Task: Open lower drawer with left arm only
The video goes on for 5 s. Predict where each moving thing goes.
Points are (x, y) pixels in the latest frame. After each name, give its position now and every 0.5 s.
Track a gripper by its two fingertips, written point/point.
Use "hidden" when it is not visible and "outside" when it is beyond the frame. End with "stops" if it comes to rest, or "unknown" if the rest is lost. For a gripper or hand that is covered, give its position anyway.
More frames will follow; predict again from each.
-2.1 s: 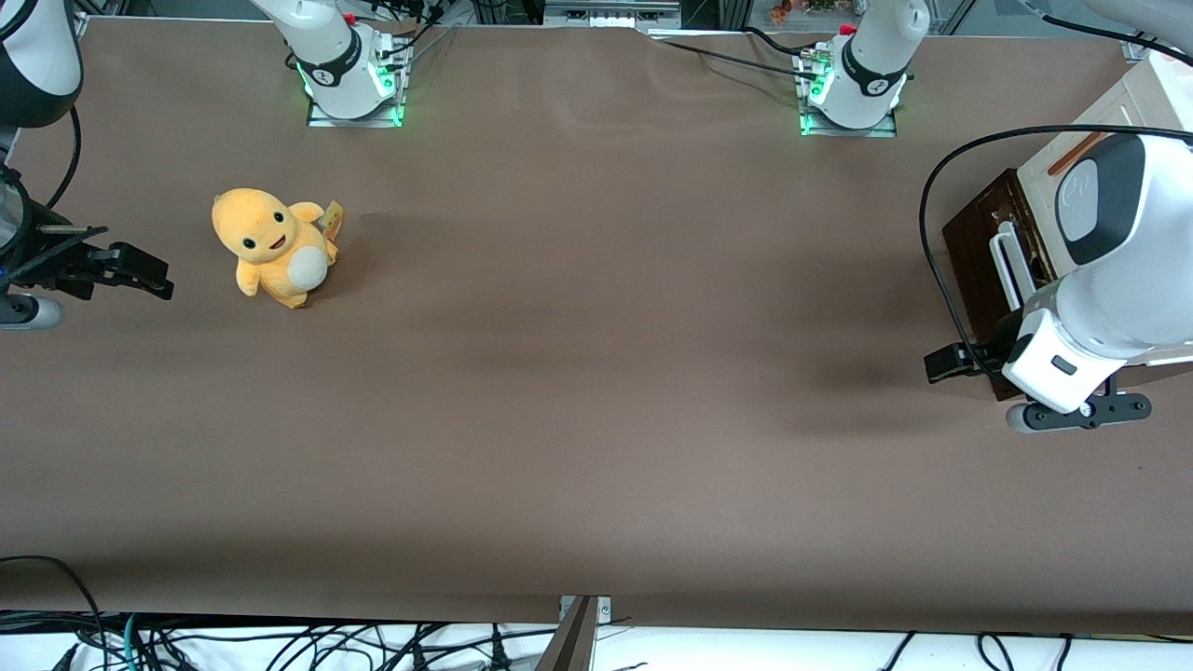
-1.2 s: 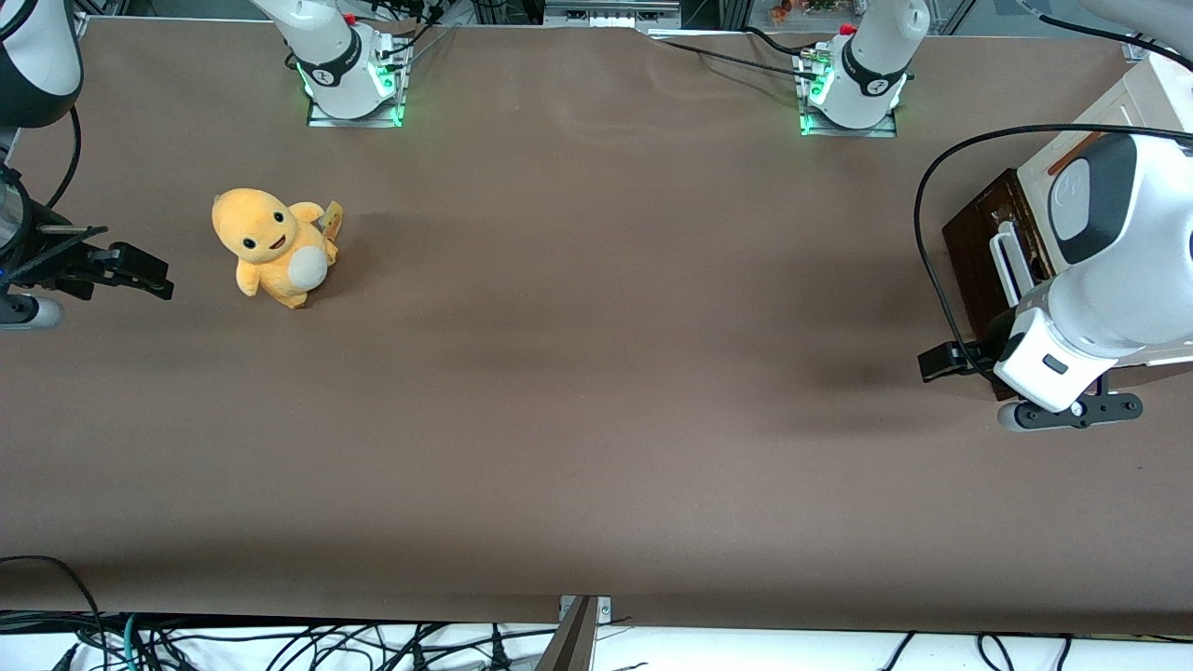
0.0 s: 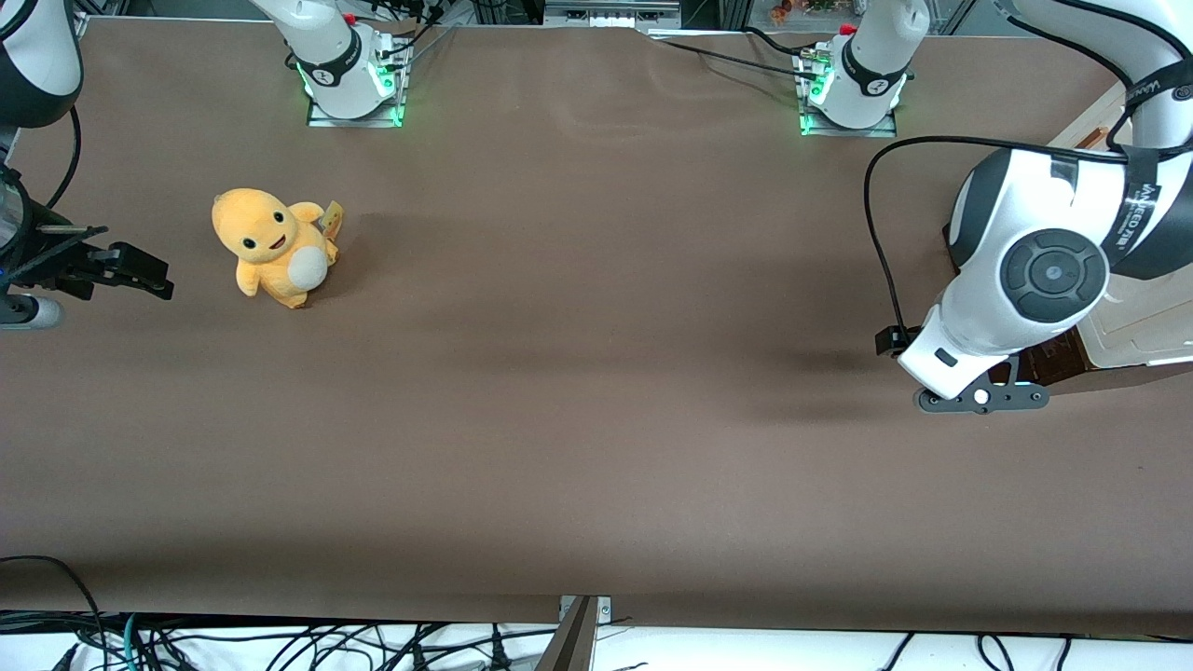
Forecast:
gripper: (895, 350)/(965, 345) (886, 338)/(953, 326) (909, 335)/(972, 317) (905, 332)/(957, 311) (931, 325)/(978, 307) (959, 320)/(1003, 303) (991, 320)/(1035, 303) (999, 318)/(1041, 302) (1006, 312)/(1038, 299) (1019, 306)/(1027, 302) (1018, 305)/(1026, 302)

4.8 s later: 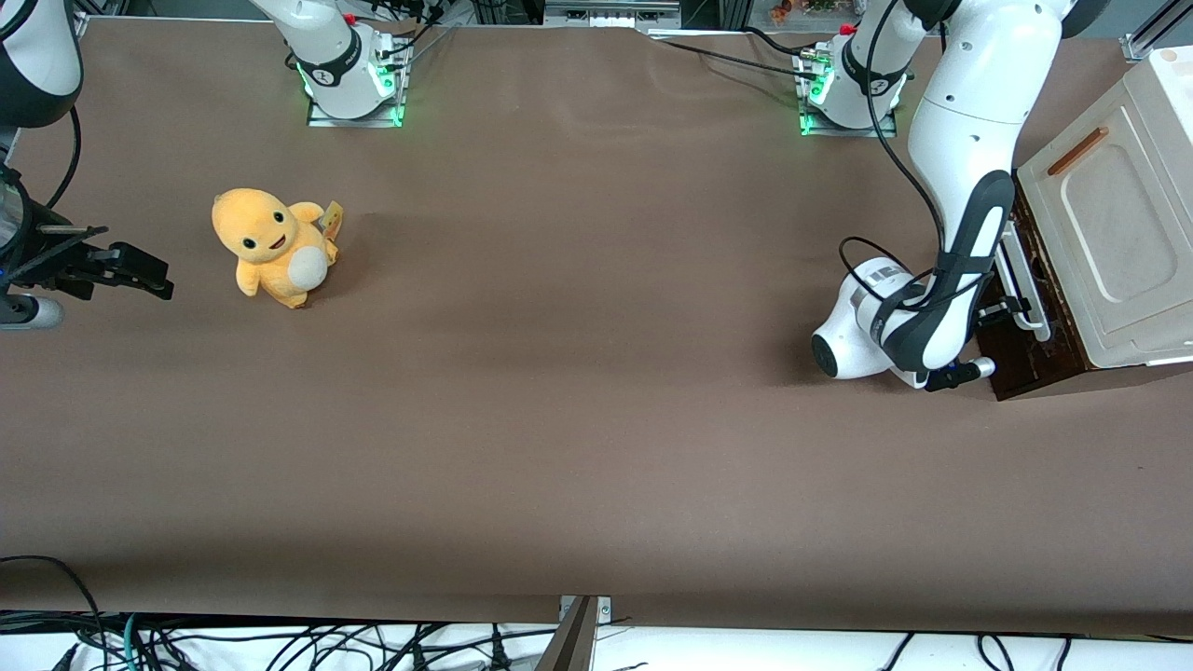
dark wooden drawer with white handle: (1077, 276) (1069, 276) (1045, 277) (1030, 278) (1022, 278) (1016, 278) stops
gripper: (1019, 306)/(1027, 302) (1012, 306)/(1020, 303) (984, 307)/(992, 304) (968, 307)/(976, 304) (961, 308)/(969, 304) (955, 308)/(963, 305) (943, 307)/(957, 300) (917, 310)/(947, 296) (883, 323)/(931, 304) (855, 337)/(908, 312) (859, 347)/(921, 323)

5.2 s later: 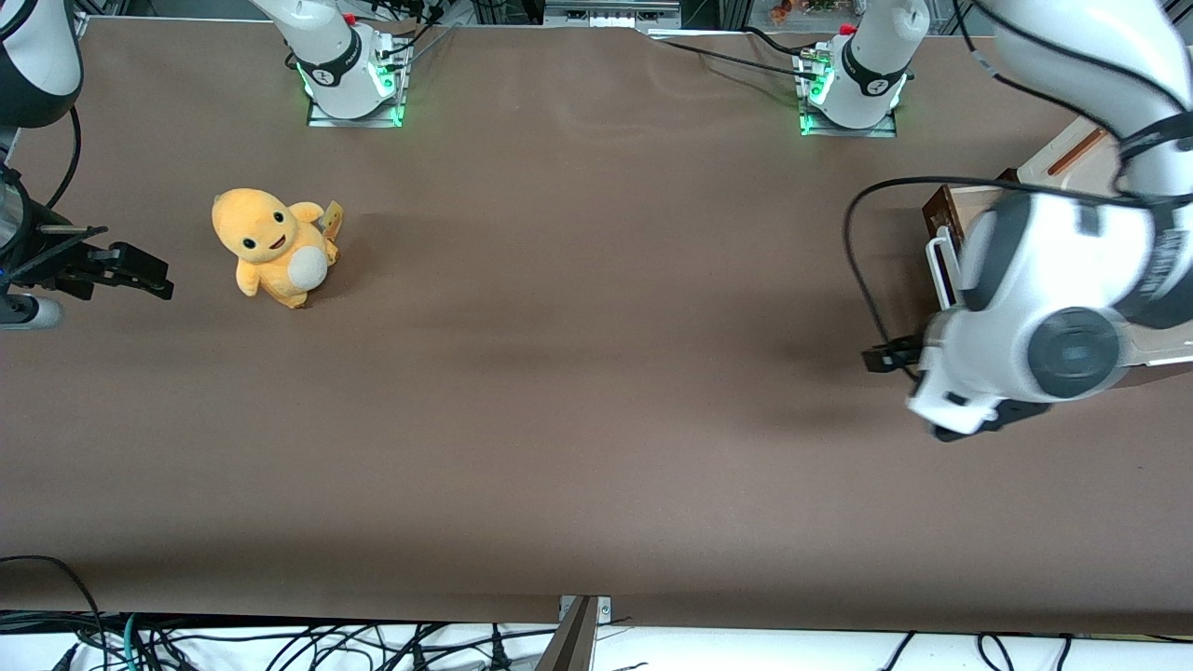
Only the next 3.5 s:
gripper: (880, 352)/(944, 331) (930, 372)/(997, 361) (931, 400)/(999, 390) (952, 402)/(1022, 399) (971, 402)/(1042, 403) (971, 399)/(1042, 399) (969, 390)/(1039, 391) (970, 385)/(1040, 386)

